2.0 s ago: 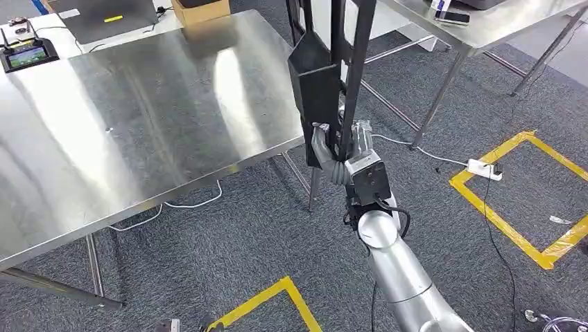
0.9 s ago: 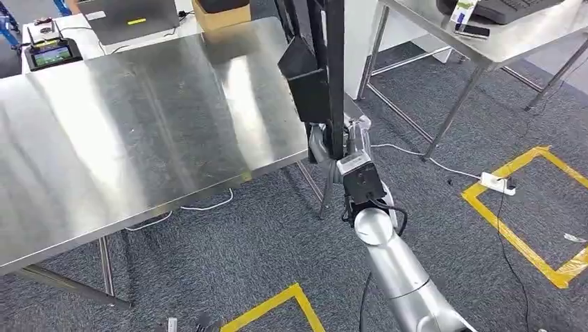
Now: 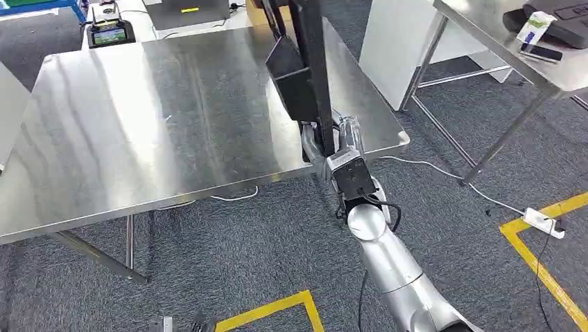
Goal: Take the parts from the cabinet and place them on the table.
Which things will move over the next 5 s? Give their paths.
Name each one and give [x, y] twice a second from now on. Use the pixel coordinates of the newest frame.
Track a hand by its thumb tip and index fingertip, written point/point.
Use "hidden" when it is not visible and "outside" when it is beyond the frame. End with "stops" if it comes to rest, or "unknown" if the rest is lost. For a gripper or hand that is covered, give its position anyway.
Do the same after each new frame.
black plastic license plate bracket: [300, 62] [311, 62] [309, 62] [312, 65] [313, 69] [317, 70] [317, 70] [298, 66] [298, 85] [330, 136] [338, 153]
right robot hand: [307, 126]/[328, 114] [306, 121]/[330, 114] [307, 123]/[330, 114] [310, 127]/[333, 117] [313, 132]/[334, 122] [314, 131]/[336, 122] [313, 130]/[336, 121] [313, 130]/[332, 115] [325, 132]/[339, 114] [345, 153]/[358, 137] [341, 176]/[356, 150]

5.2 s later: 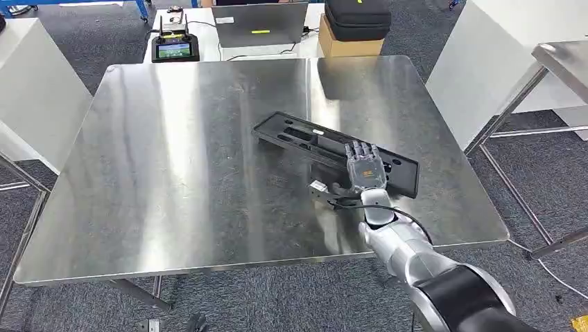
black plastic license plate bracket: [337, 153] [339, 154] [340, 154] [333, 152] [328, 141] [328, 125] [328, 108] [329, 92] [325, 77] [319, 64] [313, 45]
right robot hand: [333, 181]/[348, 145] [327, 183]/[364, 119] [354, 210]/[394, 141] [356, 230]/[383, 163] [330, 233]/[348, 165] [335, 238]/[347, 175] [341, 244]/[347, 186] [346, 245]/[351, 189] [351, 247]/[356, 193] [356, 247]/[361, 193] [355, 243]/[360, 188]

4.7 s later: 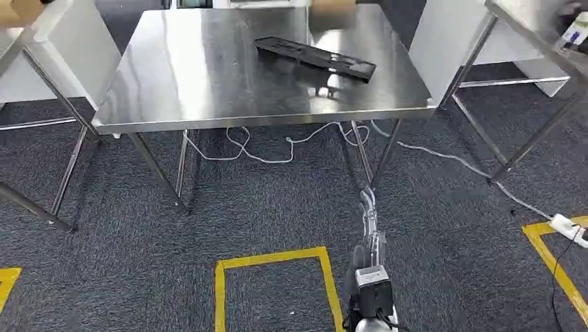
black plastic license plate bracket: [316, 58] [312, 38] [314, 25] [313, 16] [308, 9] [300, 4] [306, 2] hidden hidden hidden hidden
right robot hand: [357, 247]/[363, 192] [353, 240]/[357, 186] [345, 236]/[348, 185] [347, 240]/[351, 191] [357, 247]/[363, 199] [360, 249]/[365, 202] [363, 249]/[370, 205] outside outside outside outside
human hand on the left: outside outside outside outside outside outside [503, 205]/[497, 218] [485, 198]/[481, 209] [454, 188]/[455, 194] [415, 170]/[414, 172] [375, 151]/[371, 152]
human hand on the right: outside outside outside outside outside outside outside outside [585, 262]/[563, 257] [539, 226]/[519, 221] [485, 185]/[467, 181]

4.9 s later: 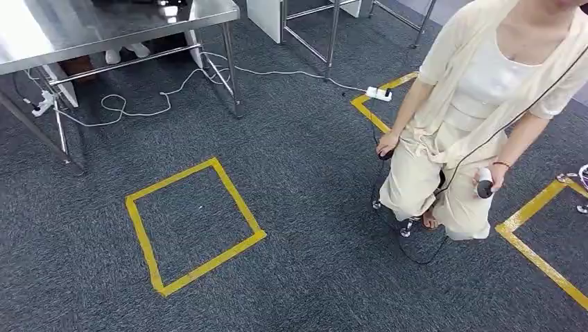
human hand on the left: [382, 153]/[379, 154] [345, 144]/[341, 145] [307, 138]/[302, 139] [266, 140]/[261, 141] [226, 141]/[220, 144] [182, 151]/[175, 154] [133, 174]/[125, 177] [84, 197]/[76, 201] [40, 223]/[32, 227] outside outside
human hand on the right: [493, 190]/[475, 186] [449, 165]/[434, 162] [405, 144]/[392, 141] [360, 133]/[347, 132] [315, 123]/[302, 122] [269, 120]/[256, 121] [220, 128]/[206, 132] [172, 137]/[156, 142] [130, 147]/[112, 154] [77, 173]/[58, 181] outside

